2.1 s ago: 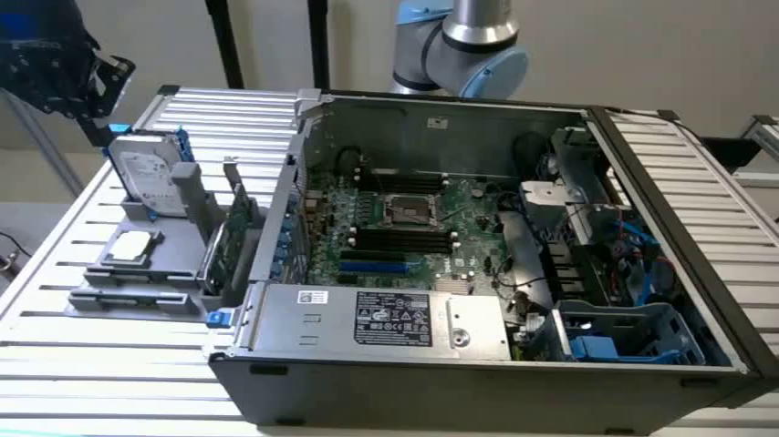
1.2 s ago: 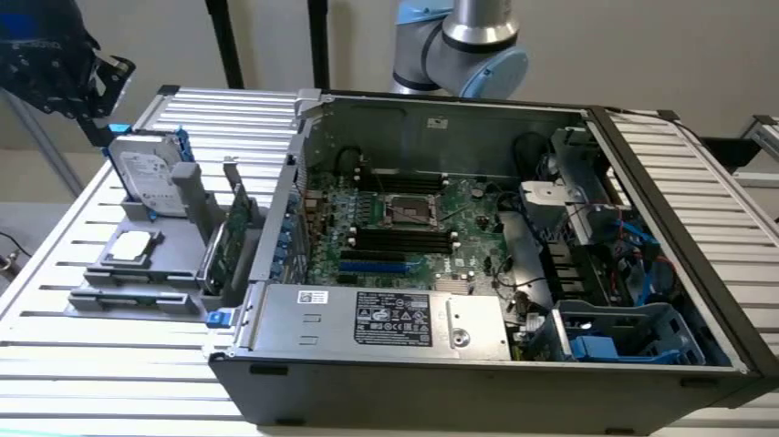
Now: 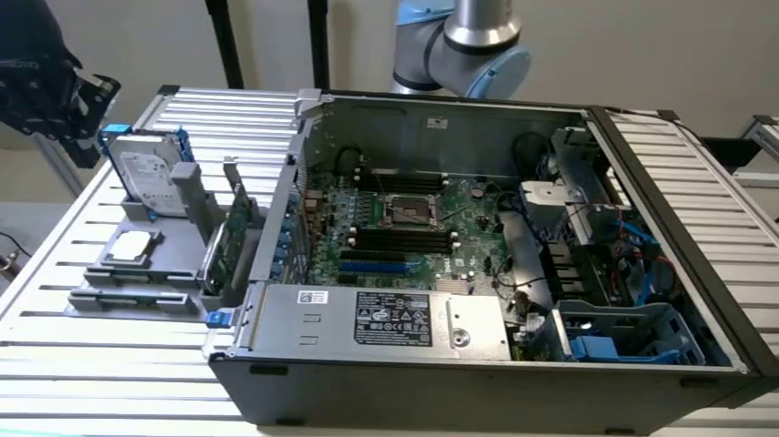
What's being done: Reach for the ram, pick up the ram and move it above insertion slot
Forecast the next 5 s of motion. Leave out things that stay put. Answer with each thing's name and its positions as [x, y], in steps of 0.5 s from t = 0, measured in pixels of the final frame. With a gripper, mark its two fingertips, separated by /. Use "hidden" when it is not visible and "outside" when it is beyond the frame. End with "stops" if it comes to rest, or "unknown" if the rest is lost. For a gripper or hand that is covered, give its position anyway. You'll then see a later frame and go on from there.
black two-finger gripper: [85, 168]/[92, 165] [77, 182]/[84, 180] [74, 195]/[82, 192] [75, 202]/[83, 200] [77, 208]/[84, 205] stops

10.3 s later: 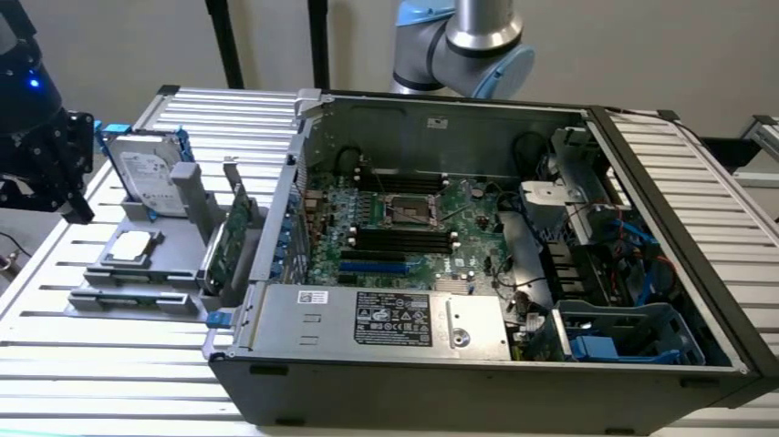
black two-finger gripper: [80, 223]/[89, 220] [78, 227]/[91, 217] [78, 233]/[95, 218] [80, 242]/[100, 221] [86, 247]/[105, 225] [91, 252]/[110, 231] [97, 259]/[114, 237] [101, 265]/[117, 243] [106, 271]/[120, 249] [110, 277]/[124, 255] [114, 283]/[127, 261]

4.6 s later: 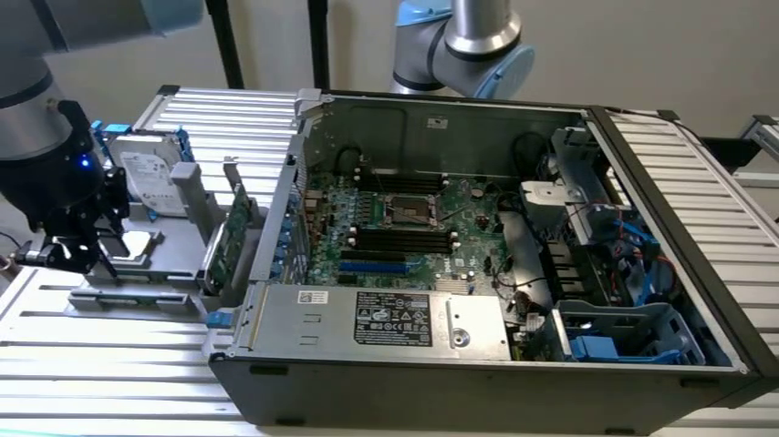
black two-finger gripper: [111, 278]/[124, 256] [115, 284]/[127, 262] [118, 289]/[130, 268] [121, 293]/[133, 272] [125, 297]/[136, 276] [128, 301]/[139, 281] [130, 305]/[141, 284] [132, 306]/[142, 286] stops

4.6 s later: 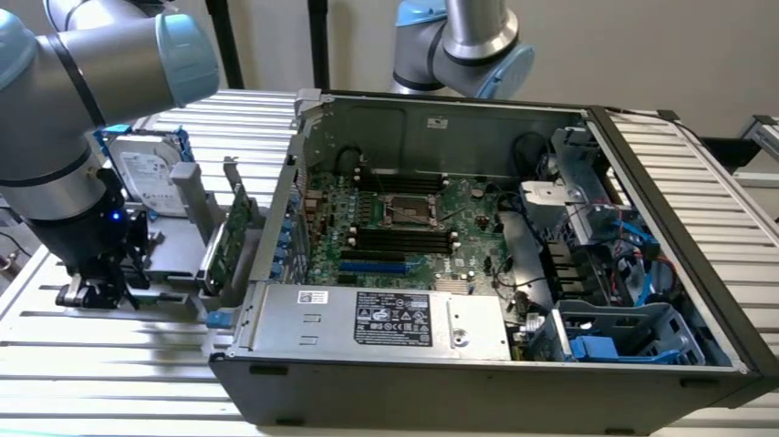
green RAM stick: [129, 300] [129, 300] [129, 300] [129, 300] [129, 299] [128, 297] [127, 294] [123, 288] [120, 281] [116, 272] [111, 260]
black two-finger gripper: [134, 308]/[144, 289] [136, 306]/[143, 291] [137, 304]/[142, 293] [139, 302]/[141, 295] [139, 300]/[140, 295] [138, 298]/[139, 294] [136, 295]/[137, 290] [131, 290]/[133, 285] [127, 283]/[129, 278] [121, 273]/[123, 268] [116, 261]/[119, 256]

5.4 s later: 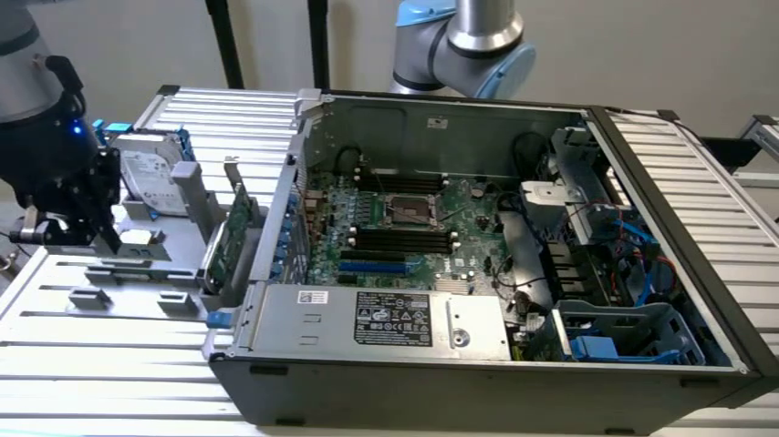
green RAM stick: [107, 250] [105, 236] [103, 221] [112, 206] [123, 190] [135, 174] [162, 170] [187, 168] [214, 168] [240, 165] [256, 165]
black two-finger gripper: [113, 251]/[116, 246] [113, 237]/[116, 232] [113, 223]/[117, 218] [122, 208]/[125, 202] [132, 192]/[136, 187] [142, 177]/[146, 171] [168, 173]/[172, 167] [193, 172]/[197, 166] [220, 171]/[224, 165] [247, 170]/[250, 164] [263, 169]/[265, 163]

